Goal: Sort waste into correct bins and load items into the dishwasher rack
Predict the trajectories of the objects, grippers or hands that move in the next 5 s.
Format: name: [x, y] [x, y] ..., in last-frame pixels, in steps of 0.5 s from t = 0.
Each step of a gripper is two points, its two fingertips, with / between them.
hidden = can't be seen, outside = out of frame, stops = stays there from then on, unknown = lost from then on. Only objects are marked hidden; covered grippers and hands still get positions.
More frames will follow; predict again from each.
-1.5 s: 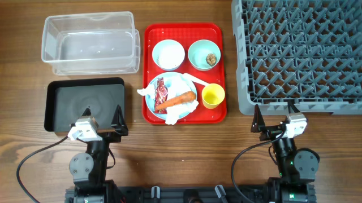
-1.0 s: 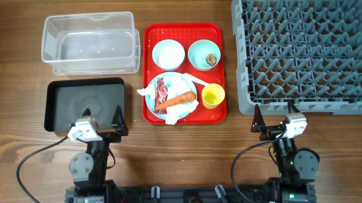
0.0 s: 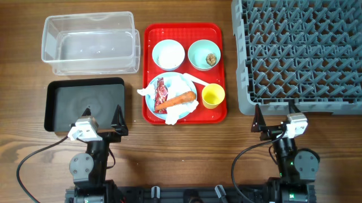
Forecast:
white crumpled napkin: [171, 98] [171, 98] [171, 98] [171, 98] [171, 98] [171, 98] [171, 98] [172, 97] [174, 92] [177, 88] [147, 67]
red wrapper: [161, 95] [161, 95] [161, 95] [161, 95] [161, 95] [161, 95] [161, 95] [161, 94] [161, 90] [160, 86] [140, 73]
robot's left gripper: [90, 109]/[118, 106] [81, 97]/[117, 106] [66, 66]/[111, 86] outside [124, 45]/[155, 48] [148, 52]/[174, 52] [172, 71]/[199, 75] [155, 85]/[176, 79] [167, 92]/[167, 92] [163, 74]/[163, 74] [78, 23]/[78, 22]
robot's right gripper: [258, 104]/[289, 101] [296, 104]/[337, 104] [332, 77]/outside outside [215, 48]/[240, 43] [204, 61]/[225, 60] [226, 45]/[255, 45] [227, 44]/[256, 45] stops

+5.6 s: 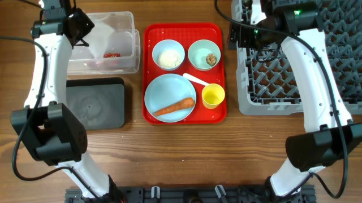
white crumpled napkin: [100, 38] [92, 44] [86, 42] stops
orange carrot: [175, 107] [175, 107] [175, 107] [175, 105] [174, 103] [161, 103] [106, 108] [93, 108] stops
robot's left gripper: [81, 28]/[84, 26] [79, 37]/[94, 26] [103, 47]/[127, 37] [165, 95]/[186, 106] [173, 103]/[179, 107] [171, 93]/[173, 93] [102, 112]/[104, 110] [86, 119]/[98, 99] [117, 85]/[138, 78] [133, 83]/[159, 80] [187, 85]/[210, 92]
robot's right gripper: [228, 41]/[256, 43] [228, 42]/[257, 43] [228, 41]/[257, 43] [229, 39]/[259, 40] [230, 41]/[260, 43] [230, 42]/[260, 43] [230, 41]/[260, 42] [230, 41]/[260, 42] [214, 57]/[241, 57] [212, 76]/[232, 76] [253, 44]/[277, 50]

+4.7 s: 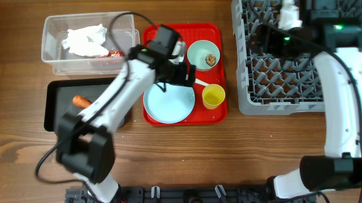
yellow cup: [213, 96] [213, 96] [213, 96] [210, 97] [204, 82] [187, 35] [197, 38] [230, 42] [264, 67] [265, 88] [259, 91]
robot's left gripper: [167, 76]/[193, 79] [185, 82]/[209, 89] [189, 82]/[211, 93] [198, 93]/[204, 96] [196, 77]/[196, 77] [180, 35]/[180, 35] [189, 39]/[189, 39] [187, 37]/[190, 38] [167, 54]/[182, 54] [163, 54]/[180, 55] [152, 69]/[171, 68]
robot's right gripper: [247, 44]/[271, 49] [253, 44]/[277, 50] [253, 45]/[277, 50] [253, 45]/[277, 50] [253, 43]/[277, 48] [218, 43]/[219, 32] [194, 48]/[194, 38] [229, 40]/[239, 39] [271, 75]/[291, 81] [255, 85]/[281, 93] [212, 56]/[237, 55]

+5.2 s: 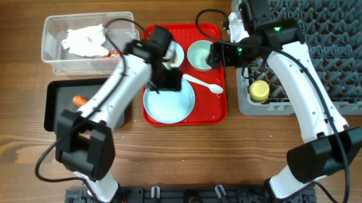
light blue plate: [169, 99] [169, 99] [218, 70] [268, 42] [317, 14] [305, 25] [303, 29] stops
white plastic spoon: [204, 84] [204, 84] [204, 84] [204, 84] [204, 84] [204, 84] [204, 84] [204, 84] [204, 84] [214, 64] [229, 49]
robot's left gripper: [161, 86]/[179, 87] [126, 80]/[135, 74] [121, 83]/[135, 72] [117, 85]/[139, 69] stops
robot's right gripper: [208, 62]/[233, 61] [181, 93]/[198, 94] [187, 101]/[187, 101] [243, 49]/[244, 49] [358, 22]/[358, 22] [321, 30]/[330, 34] outside [199, 82]/[214, 72] [200, 89]/[210, 81] [210, 101]/[212, 100] [246, 53]/[248, 53]

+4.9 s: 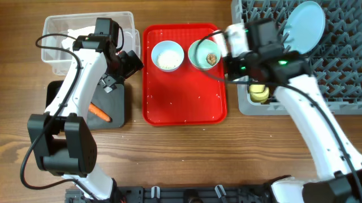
white plastic spoon: [223, 47] [254, 56] hidden hidden hidden hidden hidden hidden hidden hidden hidden
light blue bowl: [168, 56] [168, 56] [168, 56] [168, 56] [168, 56] [163, 62] [139, 86] [113, 100] [110, 90] [106, 83] [104, 79]
white rice: [168, 60] [168, 60] [168, 60] hidden hidden hidden [138, 90] [109, 103] [103, 101] [105, 102] [107, 102]
robot's left gripper: [117, 85]/[139, 69] [117, 85]/[139, 69] [117, 85]/[139, 69] [153, 55]/[179, 51] [178, 59]/[183, 61] [180, 67]/[180, 67] [147, 80]/[147, 80] [121, 86]/[122, 86] [112, 79]/[112, 79] [101, 72]/[101, 72] [99, 67]/[99, 67]
robot's right gripper: [226, 61]/[228, 61] [253, 50]/[255, 50] [234, 29]/[256, 27] [246, 29]/[268, 27] [246, 38]/[267, 36] [246, 38]/[267, 36] [246, 38]/[267, 36] [246, 40]/[267, 39] stops

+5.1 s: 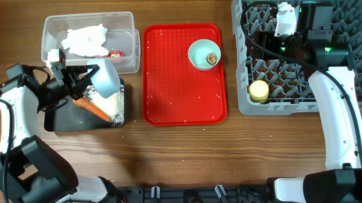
light blue bowl: [104, 78] [113, 78] [152, 66] [166, 74] stops
mint green bowl: [204, 55] [204, 55] [204, 55] [204, 55] [204, 56] [203, 61] [180, 72] [125, 81] [82, 93] [70, 95] [90, 74]
brown food scrap: [211, 59] [211, 59] [211, 59] [211, 59] [211, 59] hidden hidden [100, 85] hidden [66, 110] [63, 111]
robot's left gripper: [98, 67]/[98, 67] [96, 69]/[96, 69] [179, 67]/[179, 67] [171, 70]/[192, 82] [206, 64]/[216, 85] [217, 73]/[217, 73] [214, 63]/[214, 63] [142, 68]/[142, 68] [88, 77]/[88, 77] [61, 85]/[61, 85] [73, 74]/[73, 74]
robot's right gripper: [246, 42]/[267, 41] [246, 43]/[266, 42] [246, 44]/[266, 43] [247, 46]/[268, 44] [247, 47]/[268, 45] [247, 48]/[268, 46] stops

